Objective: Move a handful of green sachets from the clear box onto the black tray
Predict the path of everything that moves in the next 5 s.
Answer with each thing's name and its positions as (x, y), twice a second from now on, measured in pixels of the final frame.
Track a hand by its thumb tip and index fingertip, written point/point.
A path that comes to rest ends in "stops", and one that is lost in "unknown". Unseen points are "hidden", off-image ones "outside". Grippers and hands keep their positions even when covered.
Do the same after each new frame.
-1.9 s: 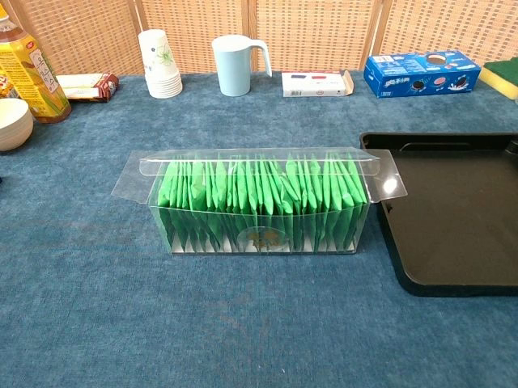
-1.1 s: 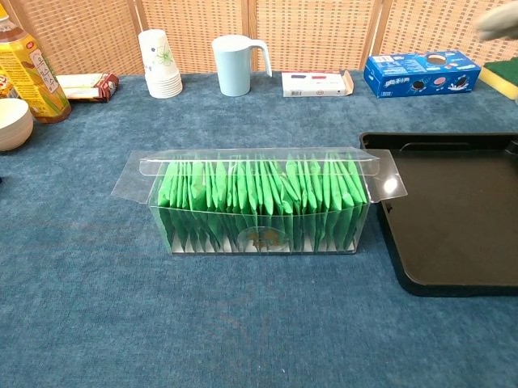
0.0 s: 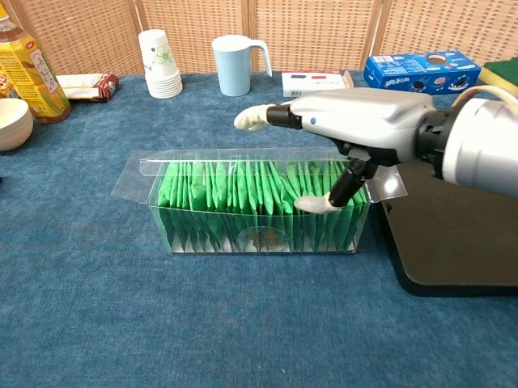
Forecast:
clear plastic sachet box: (260, 201) (260, 201) (260, 196) (261, 192) (275, 190) stops
green tea sachet: (251, 202) (251, 202) (251, 202) (255, 205) (270, 207) stops
green tea sachet: (265, 202) (265, 202) (265, 202) (269, 205) (284, 206) (285, 205) (285, 205) (285, 205) (285, 205) (285, 205) (280, 206)
green tea sachet: (276, 201) (276, 201) (276, 201) (279, 205) (293, 205) (295, 205) (295, 205) (295, 205) (295, 205) (295, 205) (290, 206)
green tea sachet: (235, 202) (235, 202) (235, 202) (238, 205) (253, 207) stops
green tea sachet: (242, 202) (242, 202) (242, 202) (245, 205) (260, 207) stops
five-fingered robot hand: (295, 204)/(236, 124) (281, 171)/(231, 110) (283, 128)/(253, 121) (284, 92)/(274, 112) (287, 81)/(278, 98) (288, 96)/(266, 87) (296, 110)/(262, 74) (295, 151)/(241, 110) (299, 180)/(236, 143) (314, 185)/(261, 163) (308, 191)/(259, 178)

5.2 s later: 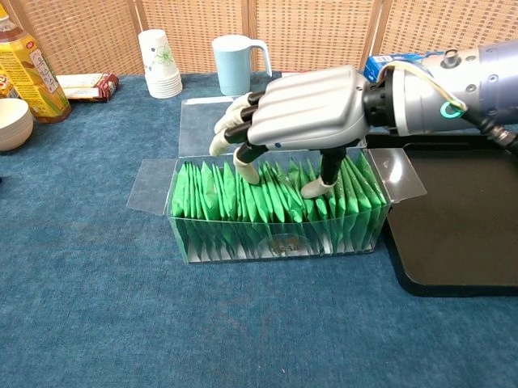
clear plastic sachet box: (277, 193) (277, 193) (269, 195) (267, 195) (264, 196) stops
green tea sachet: (266, 208) (266, 207) (259, 208) (260, 209) (260, 201) (262, 153) (304, 78) (376, 7) (464, 45) (475, 100) (479, 151)
green tea sachet: (278, 207) (276, 207) (268, 208) (268, 209) (266, 204) (263, 166) (300, 97) (369, 24) (451, 68) (468, 123) (460, 147)
green tea sachet: (287, 206) (287, 206) (279, 206) (277, 206) (276, 198) (279, 172) (317, 116) (383, 47) (456, 88) (476, 134) (453, 148)
green tea sachet: (250, 209) (250, 209) (243, 209) (243, 210) (236, 203) (216, 179) (202, 166) (201, 175) stops
green tea sachet: (259, 209) (259, 209) (252, 209) (252, 210) (247, 203) (233, 191) (224, 186) stops
five-fingered robot hand: (303, 194)/(255, 182) (300, 193)/(255, 177) (284, 189)/(250, 178) (276, 188)/(258, 183) (277, 182)/(271, 173) (297, 144)/(295, 130) (351, 80)/(349, 67) (424, 14)/(420, 4) (512, 47)/(508, 32) (516, 98)/(516, 85) (516, 108)/(510, 74)

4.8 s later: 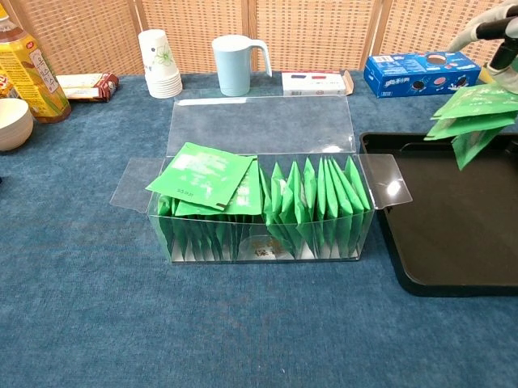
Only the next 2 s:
green tea sachet: (479, 101) (479, 251) stops
green tea sachet: (471, 124) (437, 192) (437, 202) stops
green tea sachet: (479, 133) (400, 177) stops
five-fingered robot hand: (516, 99)/(516, 87) (512, 125)/(494, 48) (516, 91)/(471, 11) outside outside

